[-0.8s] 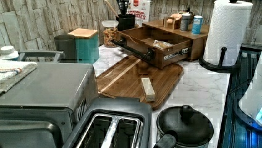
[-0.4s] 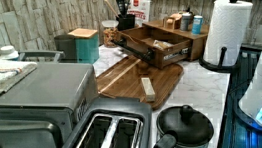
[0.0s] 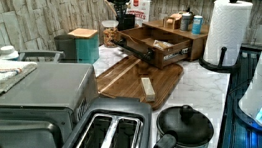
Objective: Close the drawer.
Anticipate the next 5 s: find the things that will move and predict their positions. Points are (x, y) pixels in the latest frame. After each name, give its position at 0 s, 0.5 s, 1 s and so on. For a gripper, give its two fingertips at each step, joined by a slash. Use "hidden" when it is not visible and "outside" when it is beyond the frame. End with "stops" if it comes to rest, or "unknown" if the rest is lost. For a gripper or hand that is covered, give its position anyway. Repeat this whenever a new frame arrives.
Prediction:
wooden drawer with black handle: (154, 46) (154, 46) (154, 46) (154, 46) (154, 46) (154, 46) (156, 45) (160, 44) (168, 41) (176, 39) (181, 37)
black robot gripper: (120, 24)/(122, 24) (119, 30)/(121, 30) (118, 38)/(119, 38) (115, 47)/(117, 47) (120, 55)/(122, 55) (124, 57)/(126, 57) (126, 56)/(128, 55) (130, 52)/(132, 51) (138, 47)/(140, 47) (148, 45)/(150, 44) (154, 43)/(156, 43)

